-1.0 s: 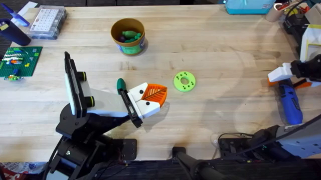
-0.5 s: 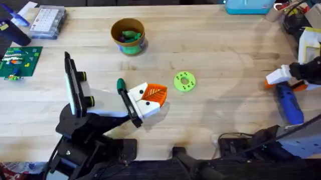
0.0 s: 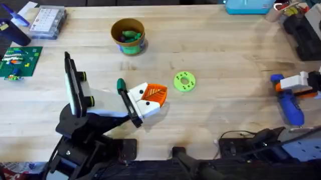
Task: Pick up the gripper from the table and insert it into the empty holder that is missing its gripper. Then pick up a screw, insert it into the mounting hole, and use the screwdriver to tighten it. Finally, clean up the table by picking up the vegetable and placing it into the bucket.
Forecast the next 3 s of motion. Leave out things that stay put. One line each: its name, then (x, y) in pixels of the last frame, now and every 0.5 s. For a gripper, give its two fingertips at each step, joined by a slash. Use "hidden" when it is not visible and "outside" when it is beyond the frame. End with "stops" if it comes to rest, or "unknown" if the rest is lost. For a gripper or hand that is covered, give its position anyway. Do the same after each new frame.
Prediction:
robot's right gripper: (276, 90)/(295, 95) (269, 89)/(287, 89) (268, 88)/(285, 87) (270, 94)/(287, 90) (270, 95)/(287, 90) (279, 94)/(279, 94) (285, 88)/(285, 88)

